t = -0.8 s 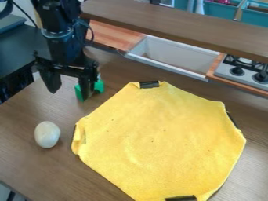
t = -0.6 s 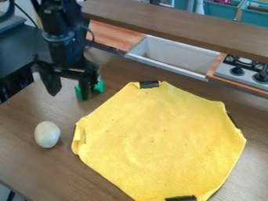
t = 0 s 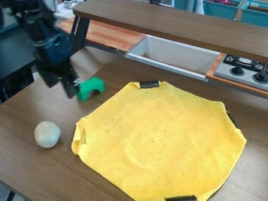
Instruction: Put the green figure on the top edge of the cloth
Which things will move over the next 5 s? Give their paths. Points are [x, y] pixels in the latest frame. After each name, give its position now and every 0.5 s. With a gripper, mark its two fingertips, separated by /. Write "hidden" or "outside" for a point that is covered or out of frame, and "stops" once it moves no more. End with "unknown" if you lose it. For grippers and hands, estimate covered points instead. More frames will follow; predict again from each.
green arch block: [89, 88] [89, 88] [89, 88] [89, 88] [89, 88] [91, 90] [98, 91] [120, 108] [141, 134] [149, 151] [158, 168]
black robot gripper: [51, 87]/[71, 98] [60, 80]/[76, 91] [70, 77]/[86, 88] [81, 78]/[97, 88] [81, 81]/[96, 91] [83, 86]/[97, 97] [90, 88]/[101, 99] [112, 106]/[120, 118] [133, 134]/[139, 147] [140, 151]/[146, 167] [147, 168]/[153, 186]

